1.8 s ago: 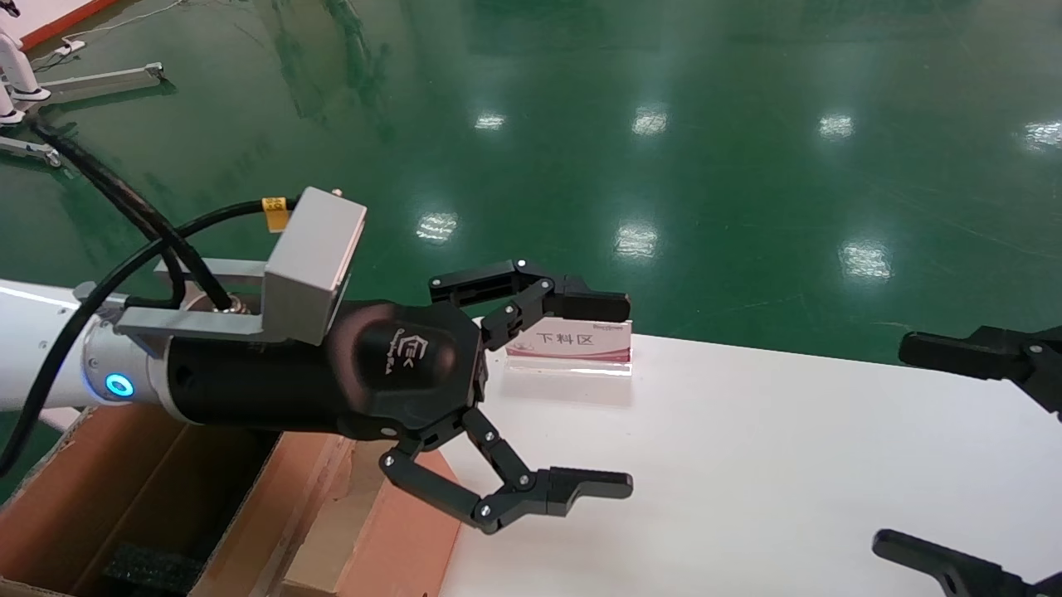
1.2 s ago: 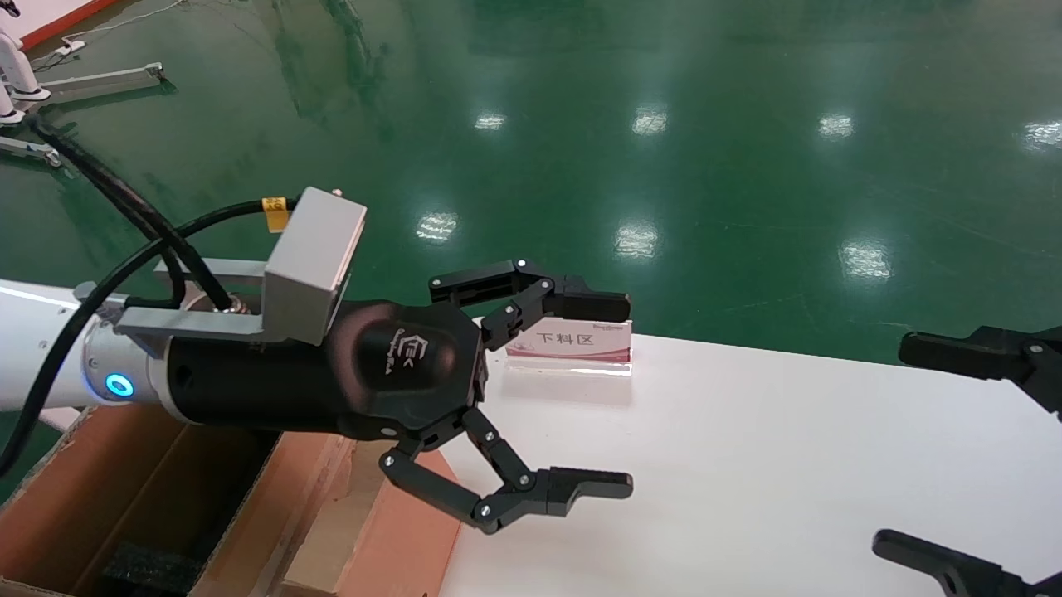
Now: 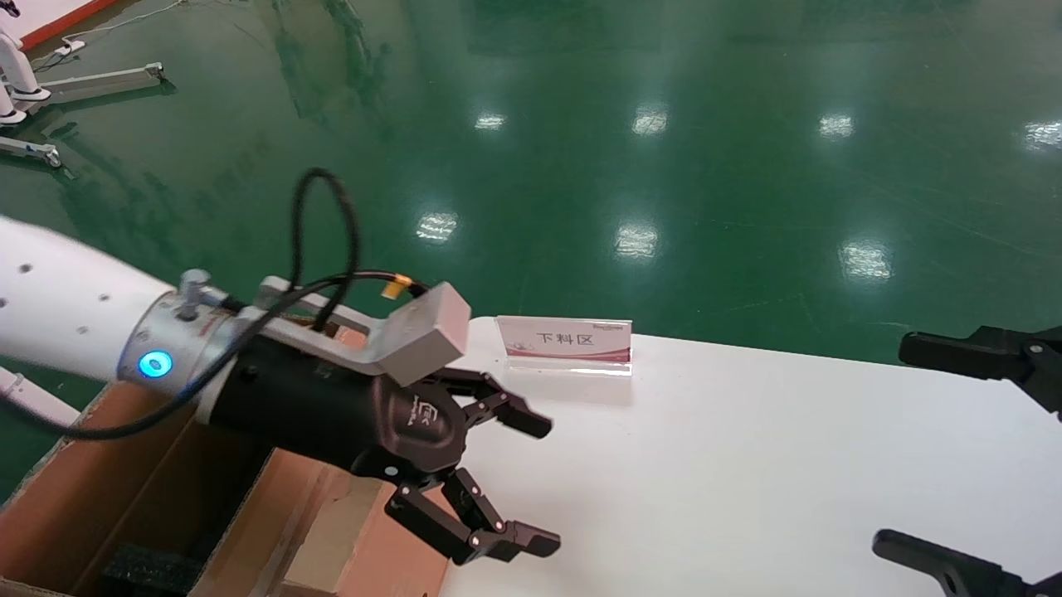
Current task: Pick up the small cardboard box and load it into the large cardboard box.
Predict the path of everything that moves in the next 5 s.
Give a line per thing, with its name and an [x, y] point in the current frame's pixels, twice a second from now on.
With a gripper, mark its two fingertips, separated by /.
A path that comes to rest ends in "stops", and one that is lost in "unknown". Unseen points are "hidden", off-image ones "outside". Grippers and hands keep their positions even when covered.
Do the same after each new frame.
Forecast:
robot's left gripper: [549, 544]/[552, 444] [503, 485]/[480, 420] [456, 422]/[418, 369] [422, 439]/[374, 394] [409, 485]/[357, 443] [396, 518]/[344, 476] [389, 535]/[336, 493] [387, 537]/[335, 494] [387, 537]/[335, 494] [385, 536]/[339, 497] [379, 532]/[348, 507]

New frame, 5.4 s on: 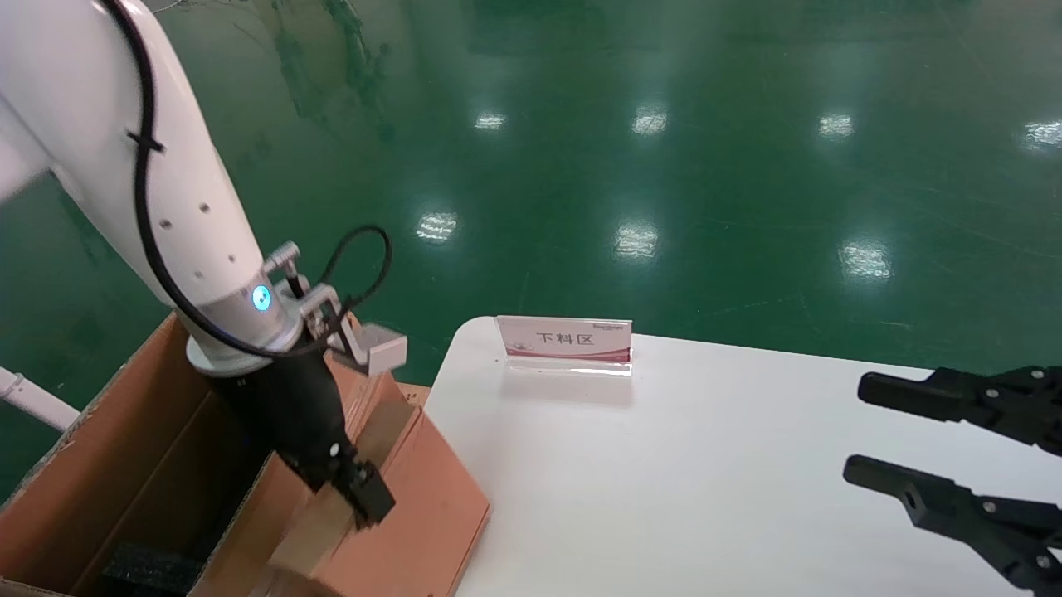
small cardboard box: [382, 516] [360, 328] [222, 312] [85, 295] [18, 400] [40, 439] [60, 405] [86, 421] [89, 437] stops
robot's left gripper: [377, 504]/[356, 486] [346, 355]/[331, 341] [218, 249]/[201, 232] [44, 301]/[20, 284] outside outside [1, 402]/outside [49, 422]/[31, 413] [72, 439]/[54, 432] stops
robot's right gripper: [858, 493]/[873, 370] [848, 446]/[853, 403] [848, 428]/[849, 419] [848, 429]/[849, 419] [848, 450]/[855, 400] [859, 495]/[874, 369] [878, 532]/[896, 349] [884, 543]/[903, 344] stops

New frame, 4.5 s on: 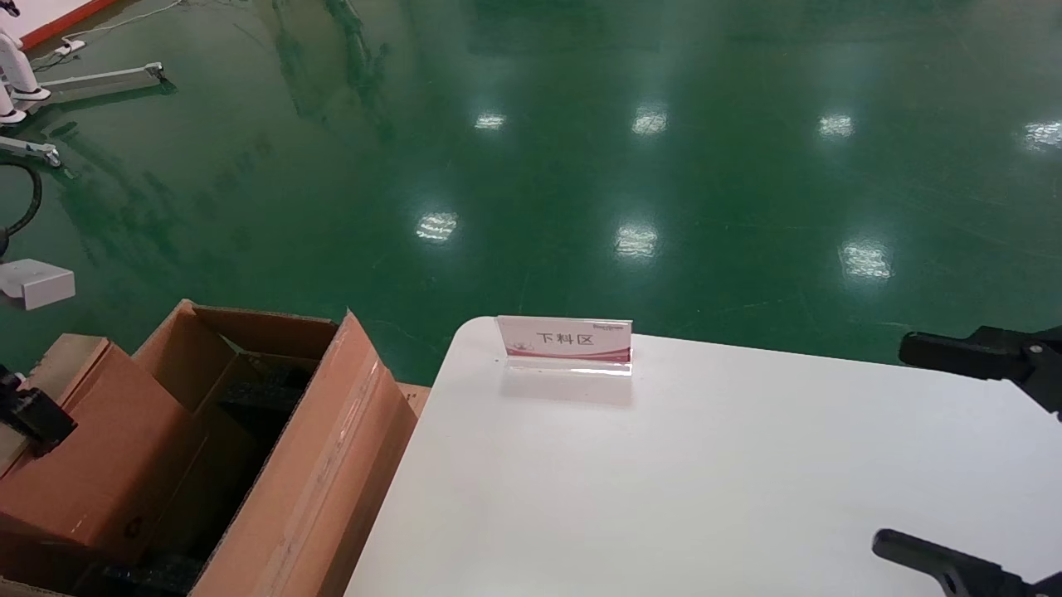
small cardboard box: [86, 449] [90, 443] [98, 442] [106, 444] [110, 454] [109, 473] [109, 482] [115, 484] [172, 494] [216, 501] [222, 502]
robot's left gripper: [63, 445]/[45, 438] [64, 438]/[46, 431] [73, 435]/[57, 428] [87, 437]/[73, 430] [99, 455]/[85, 448] [95, 480]/[82, 474] [93, 489]/[80, 483] [94, 491]/[79, 484] [100, 493]/[71, 481] [114, 487]/[66, 464] [163, 427]/[121, 393]

